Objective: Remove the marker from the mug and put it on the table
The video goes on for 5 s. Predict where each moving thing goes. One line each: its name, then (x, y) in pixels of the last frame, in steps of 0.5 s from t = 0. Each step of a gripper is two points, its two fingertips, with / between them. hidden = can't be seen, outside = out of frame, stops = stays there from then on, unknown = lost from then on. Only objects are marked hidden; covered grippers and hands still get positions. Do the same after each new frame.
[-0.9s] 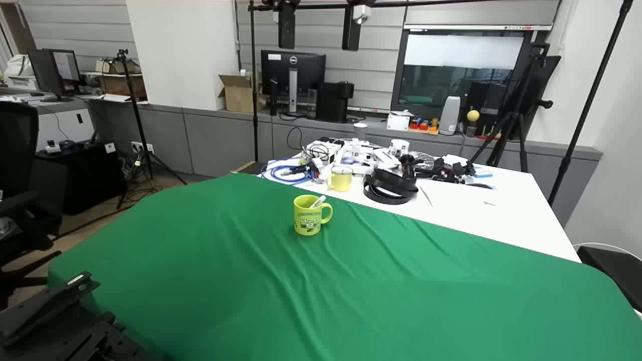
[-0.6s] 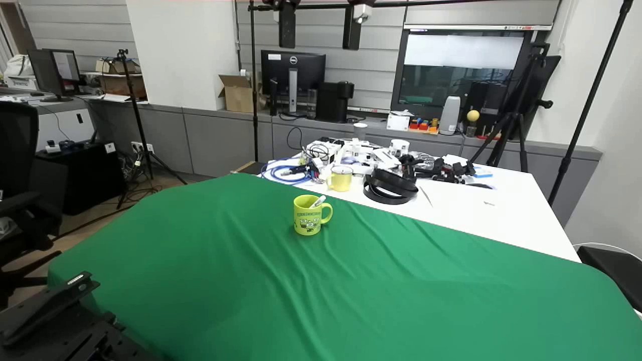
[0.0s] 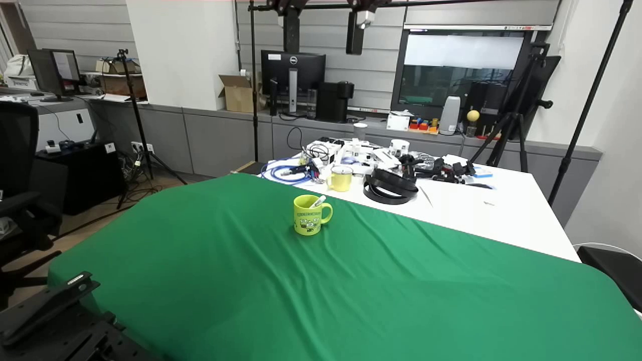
gripper: (354, 53)/(297, 51) (381, 102)/(337, 96) (363, 127)/(336, 115) (351, 127)/(328, 115) (355, 136)/(334, 123) (352, 168)/(340, 152) (336, 191)/(330, 177) (332, 195)/(327, 182) (329, 199)/(325, 185) (324, 204)/(322, 193) (323, 203)/(322, 199)

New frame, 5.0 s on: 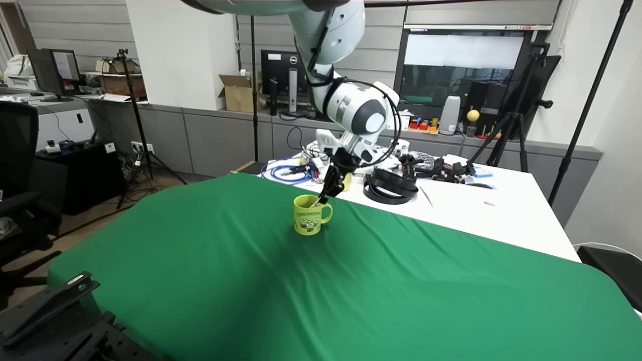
white marker with blue cap: (312, 209) (310, 197) (312, 168) (327, 201) (343, 234) (357, 266) (355, 291) (354, 311) (355, 314) (355, 318) (355, 321)
gripper: (323, 203)/(322, 199) (321, 185)/(320, 182) (324, 154)/(323, 151) (360, 168)/(359, 166) (390, 221)/(388, 218) (380, 258)/(378, 254) (374, 286)/(371, 280) (380, 304)/(376, 298) (387, 319)/(383, 313) (387, 308)/(377, 295) (398, 234)/(375, 219)

